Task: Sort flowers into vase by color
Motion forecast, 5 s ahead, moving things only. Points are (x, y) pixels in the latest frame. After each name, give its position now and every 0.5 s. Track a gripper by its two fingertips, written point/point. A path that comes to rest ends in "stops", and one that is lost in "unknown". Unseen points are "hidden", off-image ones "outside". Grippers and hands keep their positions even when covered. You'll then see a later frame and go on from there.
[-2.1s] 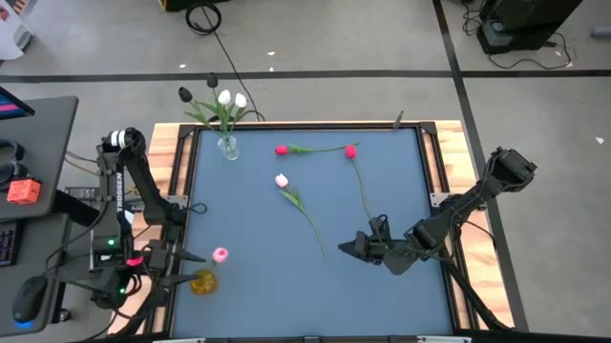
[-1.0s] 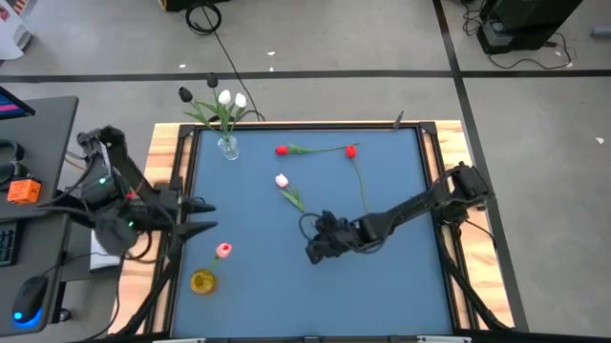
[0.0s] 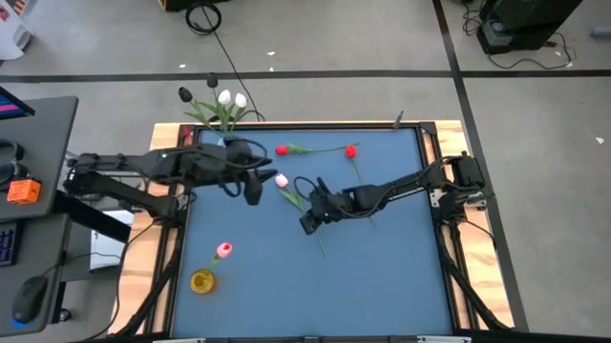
pale pink tulip with leaves: (302, 211) (302, 211) (302, 211) (302, 211) (302, 211) (301, 205) (293, 177) (274, 169) (272, 174) (257, 189) (218, 216)
robot's left gripper: (271, 162)/(277, 172) (270, 170)/(276, 179) (268, 175)/(274, 184) (264, 178)/(270, 187) (260, 180)/(267, 189) (255, 181)/(261, 190) (238, 171)/(244, 179) (240, 164)/(243, 174) (271, 168)/(273, 180) (265, 179)/(265, 180) (208, 210)/(208, 211)
robot's right gripper: (304, 219)/(311, 214) (297, 198)/(304, 194) (299, 210)/(306, 204) (300, 211)/(306, 205) (296, 214)/(301, 205) (302, 207)/(304, 204) (294, 185)/(294, 185) (274, 169)/(274, 169) (277, 185)/(277, 185) (276, 187)/(274, 184) (275, 195)/(277, 190)

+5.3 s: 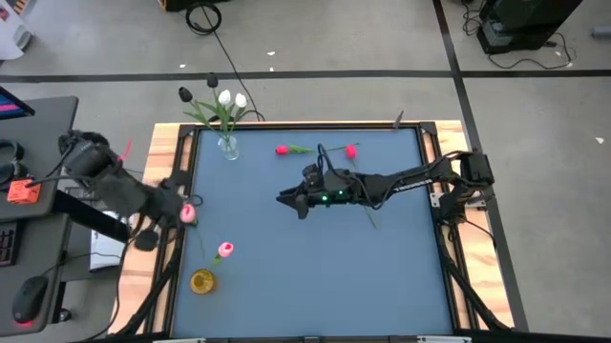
pale pink tulip with leaves: (194, 232) (192, 249) (190, 267) (176, 263) (178, 267) (183, 261) (202, 260) (216, 260) stops
pink tulip: (216, 262) (215, 268) stops
robot's left gripper: (199, 223)/(199, 224) (201, 261)/(201, 262) (196, 271)/(195, 272) (177, 261)/(176, 262) (180, 273)/(180, 274) (187, 264)/(185, 266) (194, 250)/(189, 264) (187, 229)/(189, 242) (204, 212)/(208, 219) (209, 196)/(216, 200) (211, 192)/(218, 195)
robot's right gripper: (276, 198)/(280, 194) (280, 212)/(284, 207) (281, 218)/(286, 214) (285, 231)/(290, 226) (289, 233)/(295, 228) (292, 228)/(299, 225) (303, 227)/(310, 227) (311, 208)/(318, 207) (309, 157)/(314, 153) (314, 148)/(316, 142) (315, 157)/(316, 151)

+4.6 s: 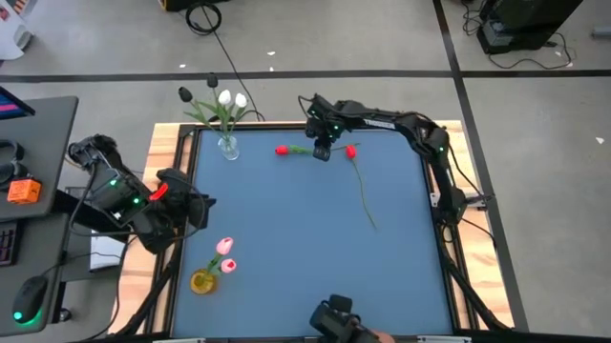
red tulip with leaves: (311, 149) (311, 149) (307, 150) (299, 150) (291, 150) (278, 167) (270, 182) (268, 189) (286, 192) (280, 196) (266, 189)
red tulip with bare stem: (361, 184) (361, 184) (360, 188) (360, 194) (359, 200) stops
robot's left gripper: (209, 196)/(216, 200) (210, 190)/(218, 192) (211, 184)/(219, 187) (212, 185)/(220, 189) (211, 187)/(218, 191) (208, 195)/(214, 201) (207, 194)/(212, 202) (219, 199)/(220, 210) (223, 200)/(224, 212) (228, 206)/(228, 219) (233, 190)/(233, 206)
robot's right gripper: (316, 149)/(318, 143) (317, 158)/(317, 153) (318, 156)/(318, 155) (317, 150)/(317, 150) (295, 148)/(295, 148) (279, 184)/(279, 184) (271, 189)/(271, 189) (264, 202)/(264, 202) (282, 201)/(282, 201) (273, 211)/(273, 211) (256, 203)/(256, 203)

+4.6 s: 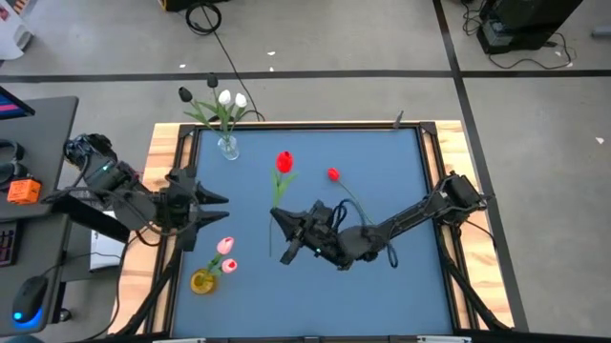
red tulip with leaves: (278, 197) (263, 187) (252, 178) (250, 180) (239, 182) (224, 195) (208, 209) (194, 224) (185, 241) (176, 257) (180, 263)
robot's left gripper: (229, 202)/(230, 215) (232, 183)/(233, 202) (249, 177)/(250, 196) (254, 173)/(255, 181) (249, 184)/(249, 184) (224, 180)/(225, 181) (219, 204)/(219, 204) (202, 226)/(202, 227) (184, 246)/(184, 246) (173, 263)/(173, 264) (182, 267)/(182, 268)
robot's right gripper: (272, 209)/(272, 208) (254, 199)/(254, 199) (249, 195)/(249, 195) (248, 193)/(248, 193) (246, 191)/(246, 186) (249, 194)/(251, 190) (276, 181)/(279, 177) (277, 192)/(281, 189) (283, 205)/(287, 202) stops

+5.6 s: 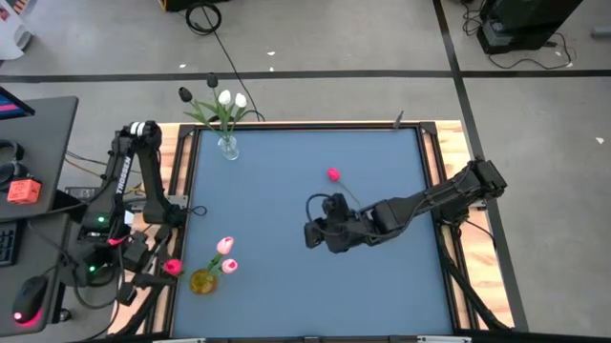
red tulip with leaves: (184, 272) (194, 275) (211, 278) stops
red tulip with bare stem: (359, 202) (359, 202) (359, 202) (359, 202) (359, 202) (331, 198) (297, 194) (262, 190) (245, 195) stops
robot's left gripper: (184, 272)/(176, 285) (182, 258)/(172, 276) (185, 241)/(178, 257) (192, 211)/(190, 225) (192, 212)/(190, 225) (192, 210)/(191, 223) (197, 202)/(197, 215) (211, 186)/(214, 199) (230, 175)/(237, 186) (235, 178)/(240, 184) (233, 171)/(243, 181)
robot's right gripper: (306, 224)/(311, 222) (330, 224)/(335, 221) (343, 225)/(348, 221) (347, 200)/(353, 196) (351, 200)/(357, 196) (350, 200)/(350, 199) (286, 195)/(286, 195) (260, 188)/(260, 188) (243, 199)/(243, 199) (244, 195)/(244, 195) (245, 193)/(245, 193)

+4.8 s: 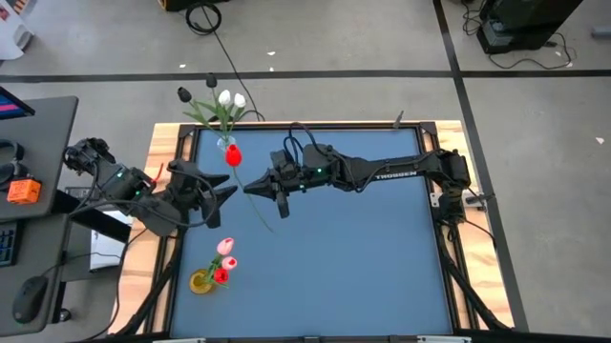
red tulip with bare stem: (244, 186) (245, 205) (245, 225) (245, 241) (241, 246) (239, 251) (239, 251) (242, 252) hidden hidden (219, 167)
robot's left gripper: (230, 176)/(238, 186) (238, 172)/(244, 178) (241, 173)/(241, 173) (242, 176)/(242, 176) (238, 179)/(239, 180) (233, 177)/(239, 184) (230, 185)/(236, 192) (227, 185)/(233, 192) (220, 181)/(226, 188) (211, 169)/(216, 175) (220, 164)/(226, 179)
robot's right gripper: (244, 191)/(244, 190) (246, 190)/(246, 190) (249, 193)/(249, 192) (250, 190)/(251, 187) (267, 195)/(268, 191) (259, 242)/(260, 230) (240, 256)/(240, 244) (254, 250)/(254, 249) (249, 210)/(249, 210) (252, 165)/(252, 165) (228, 173)/(228, 173)

